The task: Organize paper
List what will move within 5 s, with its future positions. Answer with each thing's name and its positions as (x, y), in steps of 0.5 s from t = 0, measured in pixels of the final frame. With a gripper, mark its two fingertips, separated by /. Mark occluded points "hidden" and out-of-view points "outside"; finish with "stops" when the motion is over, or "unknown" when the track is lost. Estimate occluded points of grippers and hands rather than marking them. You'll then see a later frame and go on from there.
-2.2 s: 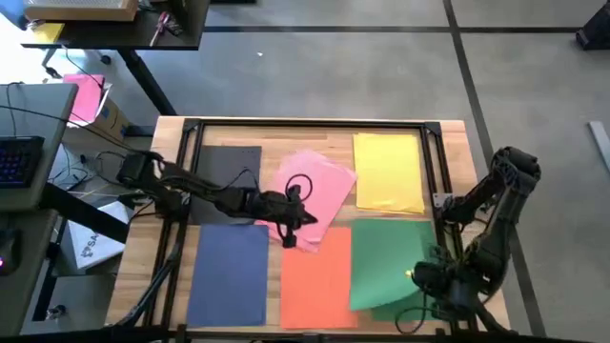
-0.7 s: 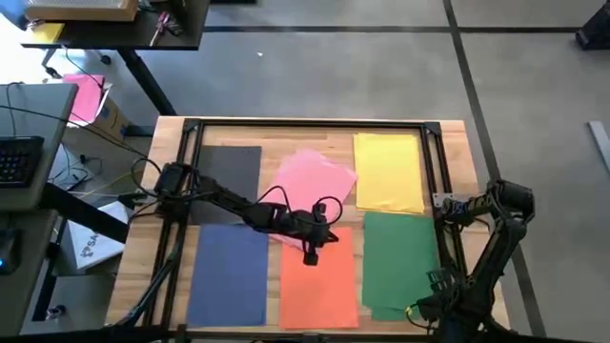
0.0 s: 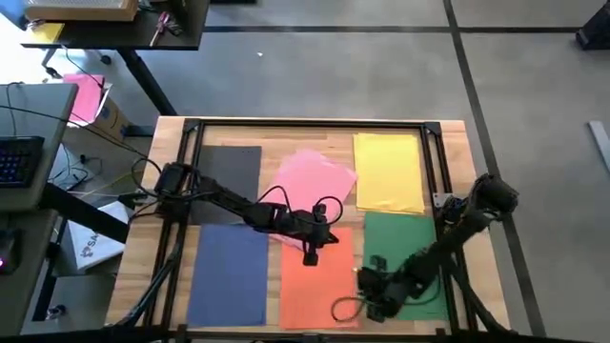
left gripper: (338, 241)/(336, 239) (337, 241)/(335, 239) (349, 233)/(347, 231) (360, 225)/(358, 223) (369, 219)/(367, 217) (370, 225)/(368, 223) (369, 225)/(367, 223) (324, 216)/(322, 214) (294, 191)/(292, 189) (290, 176)/(288, 175) (294, 171)/(292, 170)
right gripper: (356, 270)/(359, 293) (356, 276)/(357, 279) (361, 287)/(363, 289) (366, 297)/(368, 299) (370, 305)/(372, 307) (369, 304)/(371, 306) (369, 305)/(371, 307) (360, 272)/(362, 275) (335, 222)/(336, 224) (335, 187)/(337, 189) (336, 177)/(338, 178)

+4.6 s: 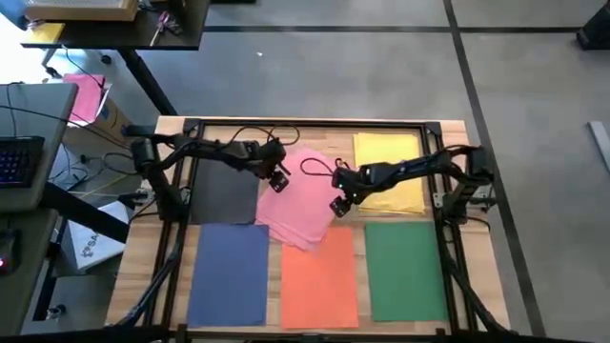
pink paper stack: (304, 198) (302, 197) (302, 197) (301, 197) (303, 191) (307, 184) (309, 181) (310, 181) (313, 182) (313, 178) (314, 176)
left gripper: (291, 174)/(289, 173) (295, 170)/(293, 169) (292, 170)/(290, 169) (291, 170)/(289, 169) (288, 169)/(286, 168) (285, 168)/(283, 167) (282, 188)/(281, 186) (288, 201)/(286, 200) (287, 205)/(285, 204) (291, 209)/(289, 208) (292, 211)/(290, 210)
right gripper: (336, 181)/(338, 183) (336, 175)/(338, 177) (342, 174)/(343, 175) (338, 172)/(340, 174) (339, 170)/(340, 172) (341, 168)/(343, 170) (343, 179)/(345, 181) (341, 186)/(343, 188) (339, 191)/(341, 192) stops

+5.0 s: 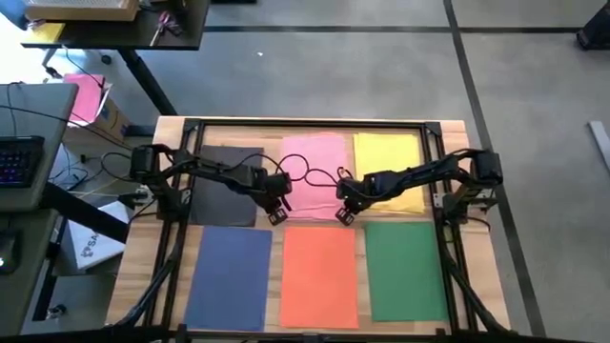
left gripper: (292, 211)/(290, 210) (293, 208)/(291, 207) (293, 209)/(291, 208) (291, 208)/(289, 207) (292, 205)/(290, 204) (293, 209)/(291, 208) (299, 159)/(297, 158) (301, 146)/(299, 145) stops
right gripper: (339, 191)/(341, 193) (341, 185)/(343, 187) (343, 184)/(345, 186) (347, 187)/(349, 189) (343, 184)/(345, 185) (344, 186)/(346, 188) (334, 212)/(335, 214) (328, 223)/(329, 225) stops

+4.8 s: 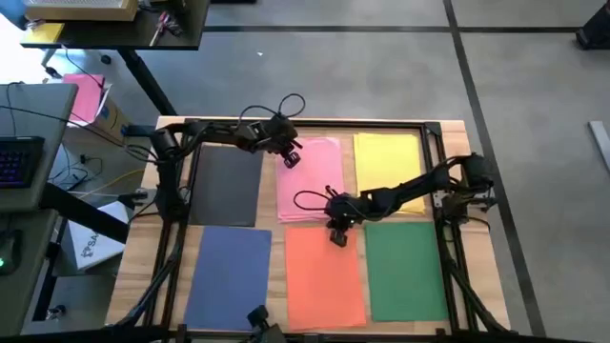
left gripper: (303, 148)/(301, 147) (303, 147)/(302, 146) (304, 146)/(302, 145) (301, 152)/(299, 151) (289, 178)/(287, 176) (287, 184)/(285, 182) (288, 181)/(286, 180) (283, 190)/(282, 189) (285, 210)/(283, 208) (284, 210)/(282, 208) (286, 222)/(284, 220)
right gripper: (327, 224)/(329, 226) (327, 224)/(329, 225) (328, 223)/(330, 225) (331, 217)/(333, 219) (344, 190)/(346, 192) (344, 170)/(345, 172) (342, 168)/(344, 170) (344, 176)/(346, 178) (342, 187)/(344, 189) (343, 190)/(345, 192) (341, 197)/(343, 199)

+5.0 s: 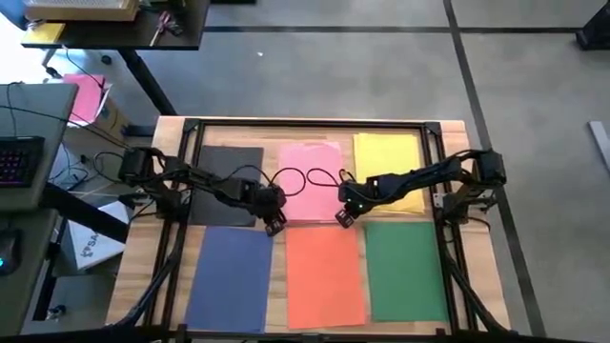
left gripper: (286, 222)/(284, 220) (290, 192)/(288, 190) (293, 162)/(291, 160) (299, 147)/(297, 145) (306, 142)/(304, 141) (306, 145)/(304, 144) (273, 190)/(271, 189) (240, 235)/(237, 235) (212, 273)/(209, 274) (203, 282)/(201, 283) (195, 292)/(192, 293)
right gripper: (341, 197)/(343, 199) (336, 206)/(338, 208) (331, 215)/(333, 217) (327, 220)/(329, 222) (325, 221)/(327, 223) (326, 220)/(328, 222) (318, 228)/(320, 229) (310, 235)/(312, 237) (301, 242)/(303, 244) (287, 248)/(289, 250) (273, 254)/(275, 256)

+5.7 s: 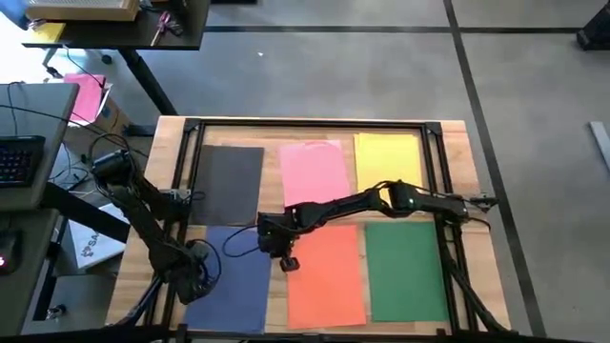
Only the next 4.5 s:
left gripper: (193, 293)/(190, 294) (193, 293)/(191, 294) (197, 293)/(194, 294) (200, 293)/(197, 294) (204, 293)/(201, 293) (204, 298)/(201, 299) (205, 303)/(202, 304) (210, 313)/(208, 314) (226, 332)/(223, 333) (224, 331)/(221, 332)
right gripper: (270, 253)/(272, 255) (276, 253)/(278, 255) (276, 255)/(278, 257) (276, 257)/(278, 258) (276, 258)/(278, 260) (274, 242)/(276, 244) (271, 226)/(273, 228) (269, 217)/(271, 219) (267, 221)/(269, 223) (267, 226)/(269, 227)

